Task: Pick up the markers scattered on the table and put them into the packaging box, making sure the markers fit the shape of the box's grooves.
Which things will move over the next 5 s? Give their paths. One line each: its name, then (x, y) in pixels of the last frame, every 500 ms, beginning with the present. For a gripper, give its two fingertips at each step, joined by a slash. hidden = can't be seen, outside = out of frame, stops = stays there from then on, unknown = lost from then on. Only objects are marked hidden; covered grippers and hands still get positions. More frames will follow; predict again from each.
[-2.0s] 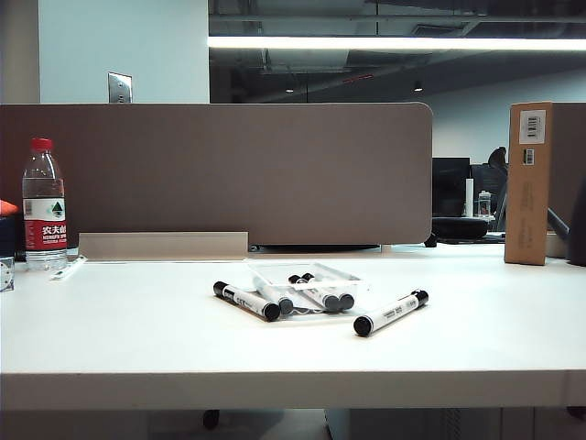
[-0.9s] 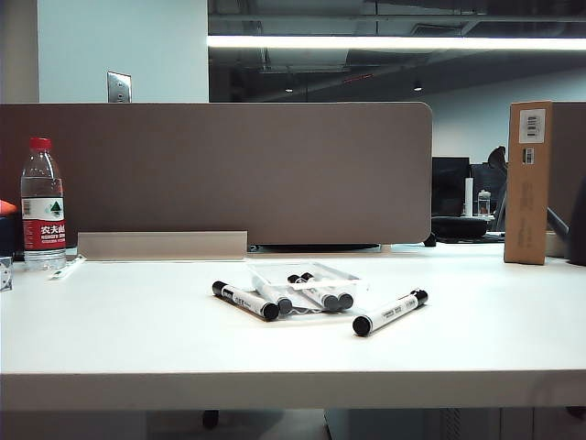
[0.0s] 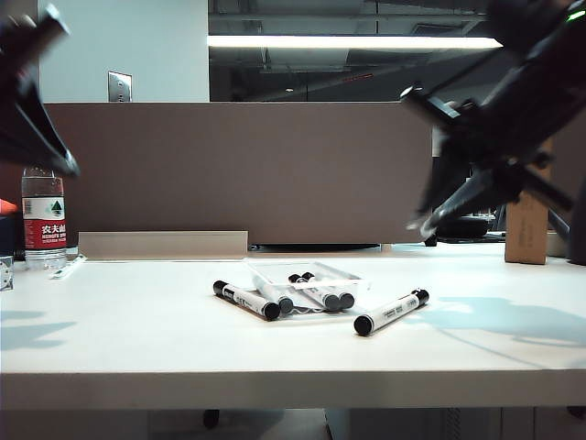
white marker with black cap: (391, 313) (391, 313) (395, 313) (430, 313) (416, 274) (325, 229) (313, 244) (293, 274) (287, 280) (287, 280) (294, 283)
robot's left gripper: (72, 177)/(72, 177) (76, 222)/(76, 222) (76, 222)/(76, 222) (74, 224)/(75, 224) (80, 222)/(80, 222) (82, 219)/(83, 218) (96, 208)/(96, 207) (108, 194)/(108, 194) (108, 194)/(108, 194) (103, 201)/(103, 201) (100, 204)/(100, 204)
robot's right gripper: (413, 225)/(426, 233) (392, 278)/(430, 293) (394, 299)/(431, 311) (407, 307)/(417, 310) (404, 273)/(411, 275) (304, 188)/(309, 192) (291, 236)/(297, 239) (283, 228)/(297, 236) (246, 219)/(261, 230) (228, 227)/(245, 232) (208, 269)/(235, 276)

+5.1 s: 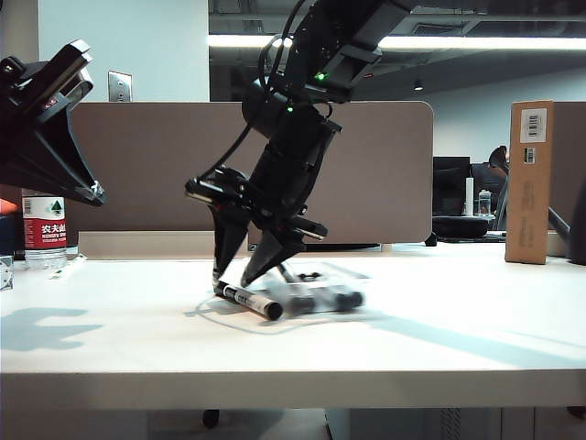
white marker with black cap: (295, 283) (331, 279) (331, 279) (331, 279) (331, 279) (331, 280) (330, 284) (328, 289) stops
white marker with black cap: (248, 300) (254, 299) (248, 300) (281, 248) (314, 223) (333, 243) (332, 257) (330, 272) (331, 277) (331, 278) (329, 282)
clear plastic packaging box: (316, 288) (342, 286) stops
white marker with black cap: (281, 294) (309, 292) stops
white marker with black cap: (323, 291) (348, 289) stops
white marker with black cap: (336, 290) (361, 287) stops
robot's left gripper: (100, 204)/(100, 204) (97, 207)/(98, 207) (99, 205)/(100, 204) (99, 204)/(99, 204) (104, 197)/(104, 197) (109, 189)/(109, 189) (109, 189)/(109, 189) (108, 191)/(108, 190) (106, 195)/(106, 194) (102, 200)/(102, 199) (102, 200)/(102, 200)
robot's right gripper: (212, 277)/(240, 283) (219, 280)/(246, 285) (231, 297)/(237, 297) (235, 211)/(241, 212) (314, 219)/(320, 219) (318, 245)/(324, 245) (303, 242)/(319, 243) (323, 252)/(324, 252) (316, 220)/(318, 220) (329, 260)/(331, 260) (321, 254)/(323, 254)

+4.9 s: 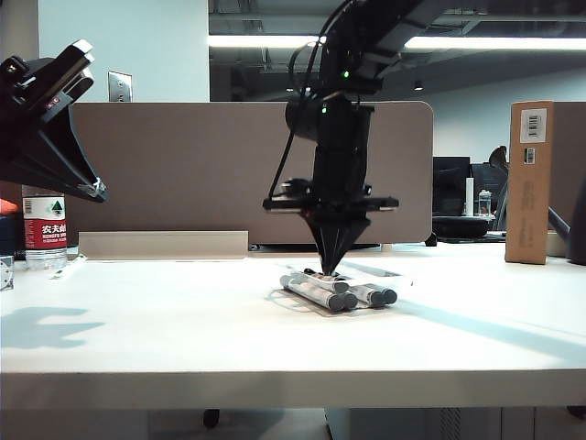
white marker with black cap: (326, 280) (336, 289) stops
robot's left gripper: (102, 201)/(102, 200) (102, 200)/(102, 200) (102, 200)/(102, 200) (129, 163)/(129, 163) outside outside outside outside outside outside outside
robot's right gripper: (324, 272)/(326, 271) (319, 278)/(321, 278) (314, 247)/(315, 247) (312, 111)/(314, 112) outside (366, 13)/(368, 15) stops

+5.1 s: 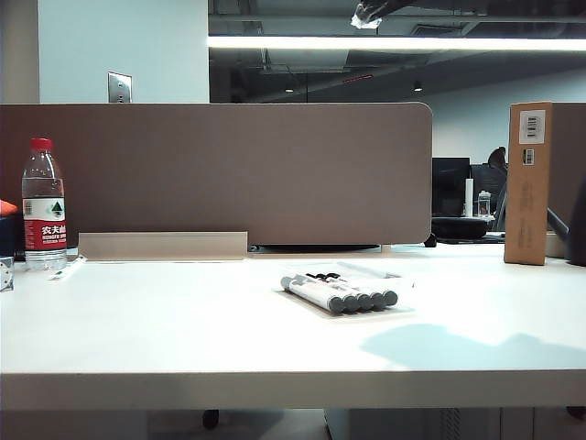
robot's right gripper: (366, 14)/(368, 16) (366, 14)/(368, 16) (366, 14)/(368, 16) (366, 14)/(368, 16) (366, 14)/(368, 16) (366, 13)/(368, 16) (366, 14)/(368, 16) (366, 13)/(368, 16) (432, 36)/(434, 37) (574, 88)/(577, 88) outside

